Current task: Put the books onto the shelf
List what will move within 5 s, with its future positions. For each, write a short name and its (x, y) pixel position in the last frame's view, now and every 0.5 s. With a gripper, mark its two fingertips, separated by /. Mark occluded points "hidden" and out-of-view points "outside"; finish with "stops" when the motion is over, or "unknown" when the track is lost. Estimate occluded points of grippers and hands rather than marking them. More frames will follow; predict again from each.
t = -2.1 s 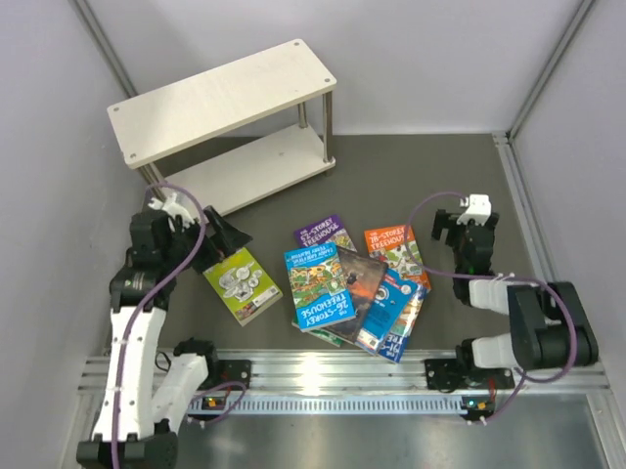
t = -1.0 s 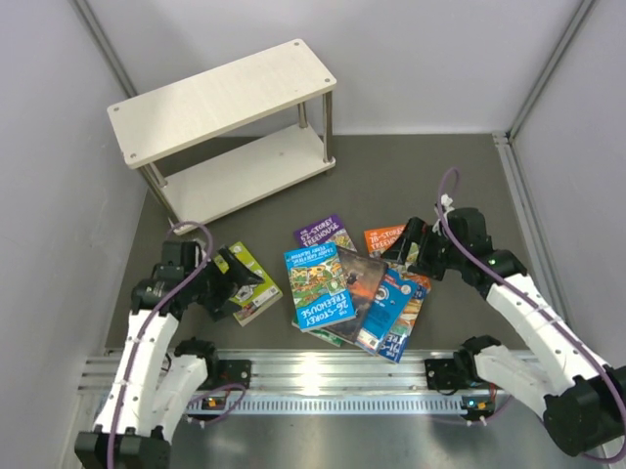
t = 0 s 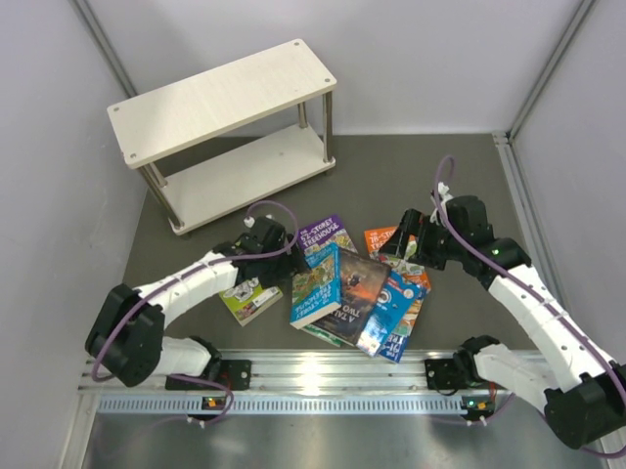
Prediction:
light blue 26-Storey Treehouse book: (316, 285) (319, 290) (324, 283) (295, 108) (214, 85) (187, 102) (170, 111) stops
dark A Tale of Two Cities book: (348, 295) (356, 305) (363, 314) (363, 315) (363, 315) (363, 315) (363, 315) (363, 315) (363, 315) (361, 316) (348, 324)
bright blue book with barcode: (379, 310) (382, 322) (389, 335) (389, 335) (389, 335) (389, 335) (389, 335) (389, 335) (389, 335) (387, 336) (374, 345)
robot's left gripper: (285, 282)/(310, 271) (299, 288)/(322, 273) (309, 268)/(312, 267) (270, 94)/(275, 91) (191, 73)/(195, 68) (161, 95)/(165, 90) (125, 117)/(152, 93) (100, 107)/(129, 79) (191, 123)/(228, 105) (317, 249)/(350, 250) (337, 291)/(365, 291)
robot's right gripper: (381, 250)/(408, 259) (385, 253)/(413, 262) (385, 255)/(413, 264) (383, 260)/(411, 268) (384, 265)/(412, 273) (383, 272)/(411, 278) (379, 272)/(406, 278) (377, 271)/(404, 278) (375, 264)/(403, 270) (392, 284)/(423, 295) (381, 301)/(407, 318)

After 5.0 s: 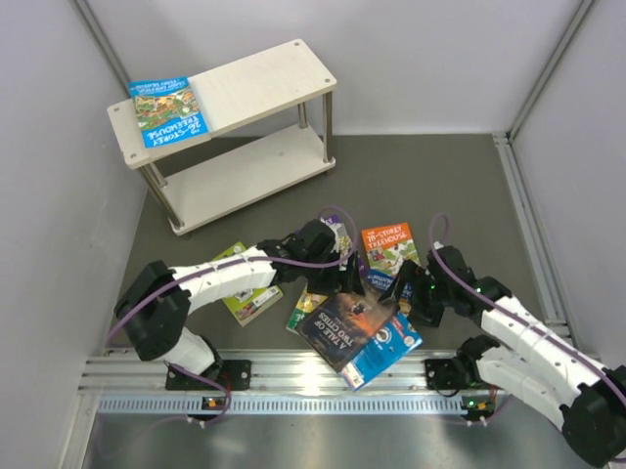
dark A Tale of Two Cities book: (347, 324) (349, 333) (351, 334) (347, 332) (342, 330) (344, 297) (335, 264) (331, 251) (330, 245) (327, 243) (323, 230)
bright blue book with barcode: (373, 346) (372, 359) (372, 361) (366, 369) (357, 378) stops
robot's left gripper: (336, 295)/(364, 294) (345, 301)/(370, 297) (347, 302)/(371, 297) (352, 302)/(376, 297) (351, 302)/(374, 296) (345, 265)/(372, 259) (302, 221)/(321, 219) (296, 208)/(305, 208) (287, 196)/(297, 194) (303, 209)/(311, 210) (314, 223)/(316, 224)
robot's right gripper: (380, 301)/(406, 318) (372, 303)/(396, 316) (380, 297)/(412, 309) (377, 328)/(405, 347) (374, 327)/(380, 331) (371, 285)/(375, 287) (356, 243)/(359, 243) (365, 226)/(367, 228) (364, 233)/(365, 234) (359, 221)/(360, 222) (355, 213)/(357, 215)

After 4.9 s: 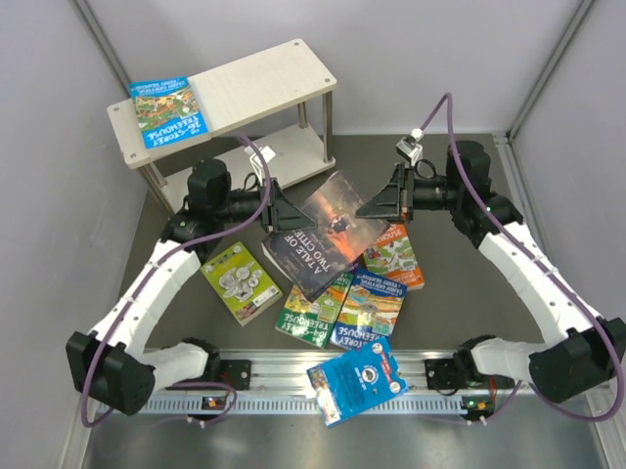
dark A Tale of Two Cities book: (326, 235) (300, 195) (197, 114) (170, 99) (165, 103) stops
navy blue 91-Storey Treehouse book: (368, 312) (368, 312) (368, 312) (368, 312) (368, 312) (368, 312) (367, 311) (365, 311) (362, 310) (366, 292) (347, 259)
dark green 104-Storey Treehouse book: (314, 303) (314, 303) (314, 303) (314, 303) (314, 303) (314, 303) (313, 303) (311, 303) (310, 304) (297, 302) (296, 302)
bright blue book with barcode: (357, 381) (357, 381) (357, 381) (357, 381) (357, 381) (357, 381) (357, 381) (357, 381) (357, 381) (351, 391) (350, 392)
robot's left gripper: (315, 223)/(316, 223) (291, 182)/(297, 183) (185, 90)/(193, 86) (135, 90)/(139, 84) (128, 100)/(138, 85) (95, 105)/(119, 75) (141, 89)/(171, 62) (312, 233)/(344, 235) (294, 253)/(326, 251) (293, 265)/(326, 262) (298, 248)/(318, 241)
robot's right gripper: (356, 213)/(357, 215) (371, 184)/(381, 200) (375, 214)/(387, 233) (371, 227)/(384, 244) (369, 227)/(383, 245) (369, 227)/(382, 245) (371, 240)/(391, 257) (384, 298)/(415, 312) (371, 302)/(395, 320) (381, 285)/(385, 287) (367, 248)/(369, 251)

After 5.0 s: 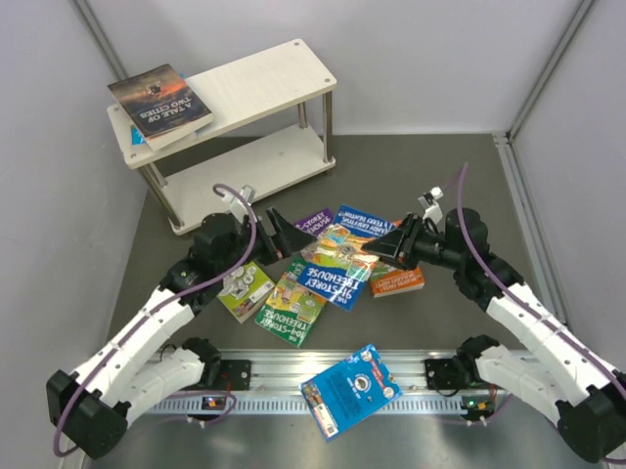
light blue 26-Storey Treehouse book: (167, 109) (167, 109) (167, 109) (167, 109) (167, 109) (167, 109) (170, 109) (179, 105) stops
dark A Tale of Two Cities book: (161, 105) (161, 105) (161, 105) (161, 105) (161, 105) (161, 105) (164, 104) (175, 101) stops
navy blue 91-Storey Treehouse book: (345, 257) (336, 247) (328, 239) (293, 233) (296, 181) (290, 143) (290, 140) (303, 146) (304, 154) stops
white two-tier shelf: (231, 135) (231, 135) (231, 135) (231, 135) (231, 135) (231, 135) (234, 135) (244, 134) stops
robot's left gripper: (297, 247)/(316, 238) (316, 250)/(321, 246) (313, 242)/(315, 239) (283, 236)/(285, 230) (286, 185)/(286, 180) (281, 148)/(280, 143) (283, 147)/(284, 142) (298, 160)/(301, 144) (293, 176)/(304, 156) (264, 202)/(284, 185) (269, 259)/(294, 249)
robot's right gripper: (365, 247)/(367, 250) (357, 239)/(356, 243) (347, 213)/(349, 234) (359, 230)/(361, 250) (375, 237)/(380, 258) (382, 232)/(387, 255) (385, 228)/(390, 250) (388, 228)/(393, 251) (389, 233)/(395, 256) (390, 239)/(402, 261) (346, 285)/(370, 298)

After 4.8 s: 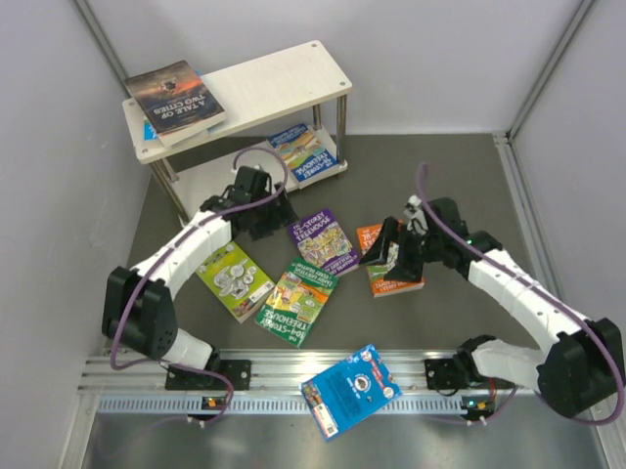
dark green 104-Storey Treehouse book: (296, 302) (296, 302) (301, 303) (304, 298) (315, 273) (319, 258) (315, 229) (309, 194) (303, 159) (301, 149) (309, 154)
robot's left gripper: (272, 233)/(297, 221) (266, 293)/(292, 284) (276, 306)/(299, 293) (275, 281)/(298, 270) (295, 261)/(309, 252) (313, 246)/(315, 244) (297, 223)/(300, 218) (295, 178)/(296, 173) (286, 152)/(286, 147) (286, 142)/(288, 136) (290, 153)/(298, 133)
robot's right gripper: (361, 263)/(384, 277) (324, 293)/(349, 304) (310, 288)/(319, 295) (315, 281)/(318, 283) (330, 241)/(330, 245) (333, 229)/(331, 237) (359, 209)/(364, 225) (367, 230)/(373, 247) stops

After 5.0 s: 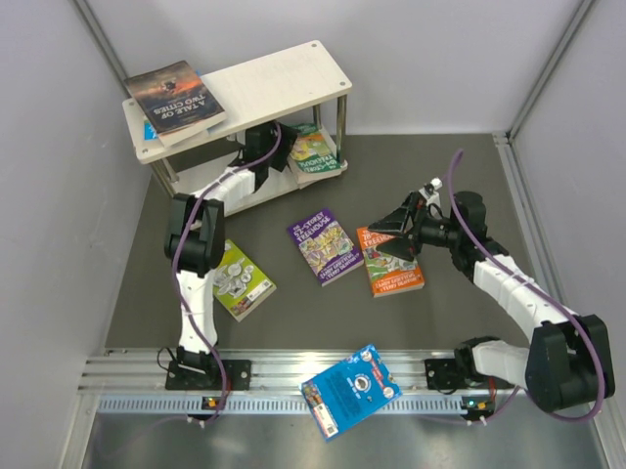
bright blue book with barcode: (350, 392) (350, 392) (350, 392) (350, 392) (350, 392) (355, 392) (354, 379) (327, 315) (320, 293) (328, 299) (332, 301)
purple 52-Storey Treehouse book: (325, 246) (325, 246) (325, 246) (325, 246) (325, 246) (325, 246) (325, 246) (314, 222) (309, 211) stops
robot's left gripper: (289, 153)/(298, 131) (264, 171)/(276, 147) (263, 200)/(280, 180) (322, 286)/(346, 290) (330, 344)/(352, 364) (344, 358)/(357, 373) (356, 361)/(356, 361) (311, 273)/(311, 273) (293, 285)/(321, 284) (311, 299)/(330, 293) (318, 299)/(321, 296)
robot's right gripper: (369, 227)/(377, 246) (369, 227)/(377, 246) (384, 227)/(400, 247) (403, 266)/(429, 284) (404, 286)/(431, 305) (404, 295)/(431, 313) (404, 297)/(431, 314) (400, 283)/(426, 302) (354, 287)/(377, 305) (336, 290)/(360, 307) (336, 290)/(359, 306)

